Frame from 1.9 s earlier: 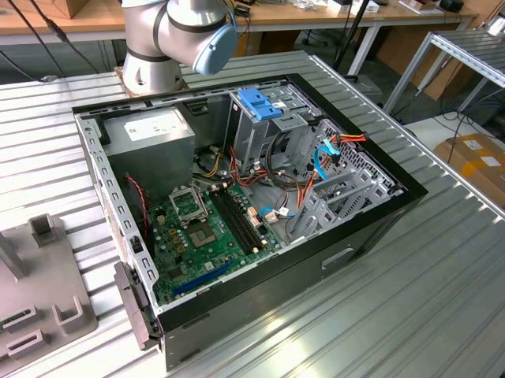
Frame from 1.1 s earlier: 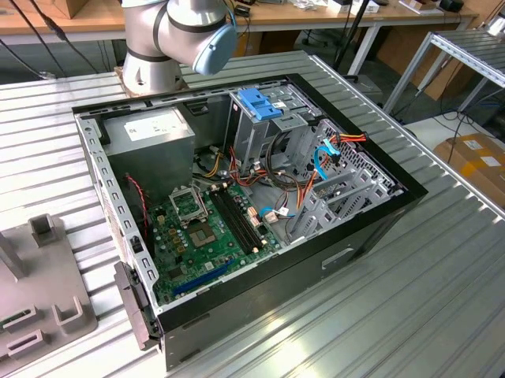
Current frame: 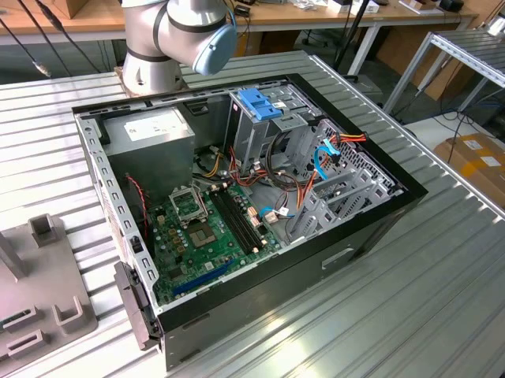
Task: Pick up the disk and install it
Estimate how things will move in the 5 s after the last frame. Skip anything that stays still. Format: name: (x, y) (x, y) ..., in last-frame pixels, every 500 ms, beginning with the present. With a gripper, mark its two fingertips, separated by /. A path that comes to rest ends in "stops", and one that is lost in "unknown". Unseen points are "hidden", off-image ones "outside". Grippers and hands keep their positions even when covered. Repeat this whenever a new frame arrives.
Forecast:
hard disk in blue caddy: hidden hidden hidden hidden hidden hidden hidden hidden (10, 108) (14, 95) (20, 83)

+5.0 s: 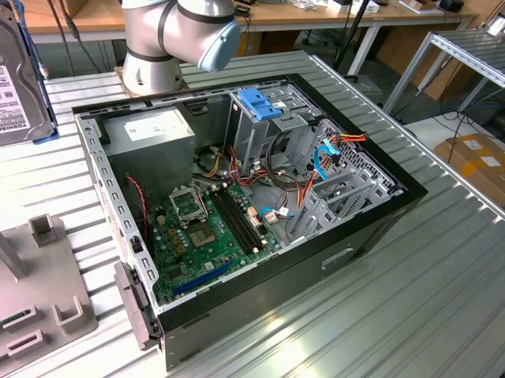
hard disk in blue caddy: (20, 83) (26, 78) (33, 74) (42, 71) (46, 71) (49, 70) (53, 70) (65, 69) (80, 67) (94, 66) (109, 64)
gripper: outside outside outside outside outside outside/(4, 48) (4, 33)/(9, 48) (22, 32)/(28, 46) (42, 30)/(49, 44) (62, 28)/(70, 42) (81, 27)/(89, 40)

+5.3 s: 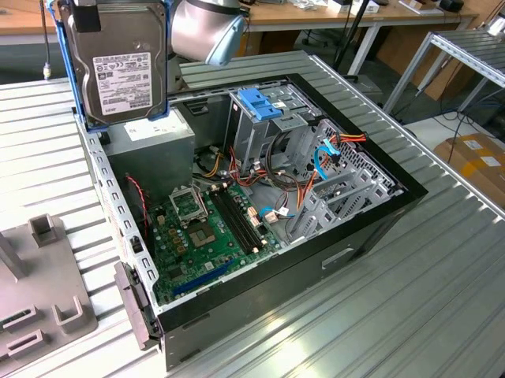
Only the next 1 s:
hard disk in blue caddy: (118, 63) (137, 61) (156, 60)
gripper: (89, 26)/(98, 39) (109, 24)/(118, 37) (127, 23)/(136, 35)

